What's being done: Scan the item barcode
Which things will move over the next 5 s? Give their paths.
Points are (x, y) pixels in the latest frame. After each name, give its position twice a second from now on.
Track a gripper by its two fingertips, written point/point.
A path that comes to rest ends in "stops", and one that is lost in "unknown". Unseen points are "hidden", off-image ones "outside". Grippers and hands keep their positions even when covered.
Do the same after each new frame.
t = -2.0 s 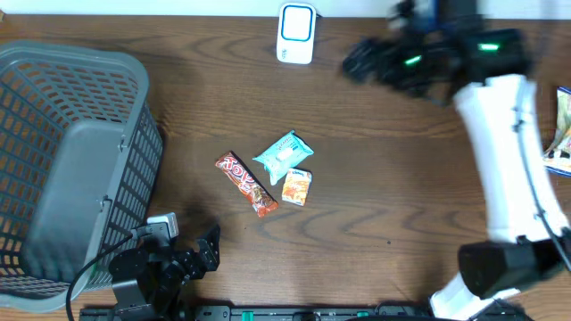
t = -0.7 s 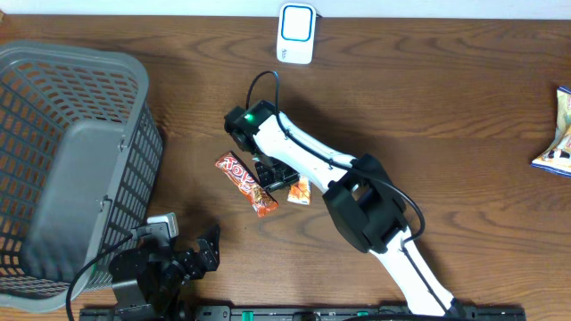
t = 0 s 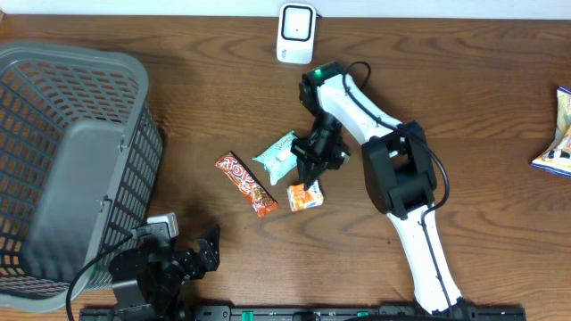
small orange packet: (305, 195) (303, 190) (300, 147) (295, 85) (291, 23) (289, 9) (295, 16) (345, 52) (415, 102) (452, 129) (455, 130)
robot's right gripper: (304, 187)/(304, 187) (303, 181)/(303, 181) (314, 156)/(314, 156) (314, 60)/(314, 60) (299, 1)/(299, 1) (292, 1)/(292, 1) (290, 9)/(290, 9) (412, 34)/(412, 34) (527, 114)/(527, 114) (463, 103)/(489, 132) (441, 110)/(461, 137)

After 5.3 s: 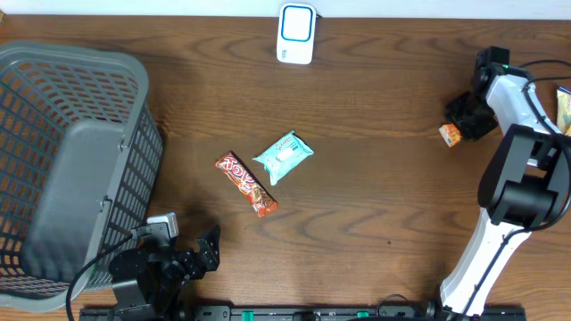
small orange packet: (458, 131) (494, 133) (529, 134) (542, 134) stops
light teal wipes pack: (283, 156) (283, 156) (283, 156) (283, 156) (283, 156) (284, 156) (289, 152) (281, 153) (273, 155) (268, 157) (281, 157)
robot's right gripper: (455, 126)/(463, 134) (538, 109)/(552, 129) (498, 56)/(518, 91) (340, 98)/(376, 117) (280, 155)/(316, 141) (263, 164)/(287, 140) (277, 166)/(289, 154) (278, 174)/(278, 174) (279, 168)/(279, 168) (273, 167)/(273, 167) (263, 181)/(263, 181)

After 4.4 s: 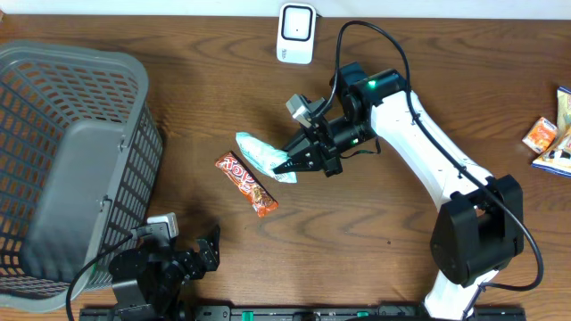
light teal wipes pack: (266, 157) (279, 157) (293, 158) (303, 158) (303, 158) (302, 161) (302, 162) (301, 161) (304, 161) (313, 163) (311, 164)
robot's right gripper: (273, 167)/(273, 167) (262, 176)/(262, 176) (288, 161)/(289, 160) (304, 155)/(305, 155) (298, 165)/(298, 165) (298, 148)/(298, 148) (299, 172)/(299, 172) (267, 124)/(275, 121) (285, 157)/(285, 157) (296, 174)/(303, 170) (295, 164)/(319, 149)

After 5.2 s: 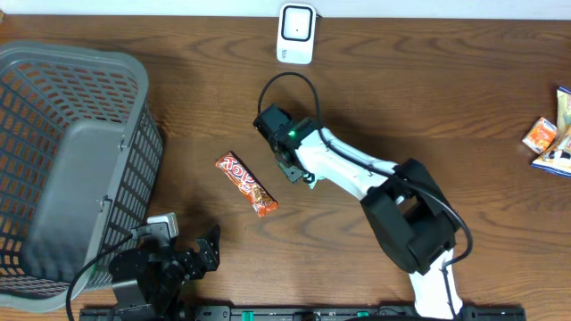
light teal wipes pack: (308, 165) (325, 168) (278, 193) (278, 191) (286, 192) (287, 186) (290, 149) (302, 98) hidden hidden hidden
robot's right gripper: (298, 165)/(315, 153) (315, 167)/(316, 166) (271, 194)/(272, 194) (271, 187)/(272, 188) (277, 187)/(278, 187) (282, 190)/(283, 191) (282, 152)/(283, 152) (301, 79)/(302, 79) (297, 10)/(298, 10) (284, 22)/(285, 21) (303, 30)/(304, 30)

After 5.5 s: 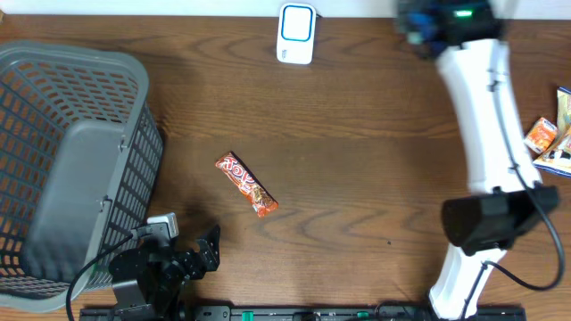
light teal wipes pack: hidden (527, 123) (546, 200) (556, 199) stops
red-orange candy bar: (246, 184) (246, 184) (246, 184) (246, 184) (246, 184) (246, 184) (246, 184) (246, 183) (250, 180) (265, 177) (312, 172)
robot's right gripper: (431, 4)/(433, 3) (552, 116)/(553, 117) (555, 197)/(556, 198) outside (551, 104)/(565, 143) (313, 98)/(350, 92) (238, 176)/(264, 149) (239, 187)/(261, 160) (241, 180)/(248, 172) (262, 180)/(262, 180) (317, 162)/(324, 159)

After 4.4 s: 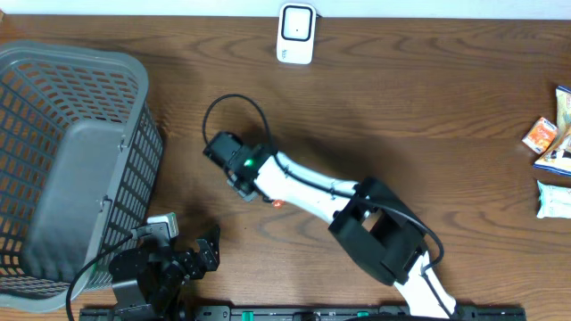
red-orange candy bar: (252, 177) (308, 175) (324, 163) (324, 163) (323, 164) (322, 164) (316, 166) (309, 172) (305, 172) (305, 140) (308, 95)
robot's right gripper: (256, 176)/(256, 176) (313, 166)/(314, 166) (307, 152)/(340, 137) (306, 170)/(338, 145) (319, 172)/(345, 149) (341, 165)/(341, 165) (323, 181)/(323, 181) (314, 192)/(314, 192) (314, 195)/(314, 195) (305, 156)/(305, 156) (328, 94)/(328, 94)

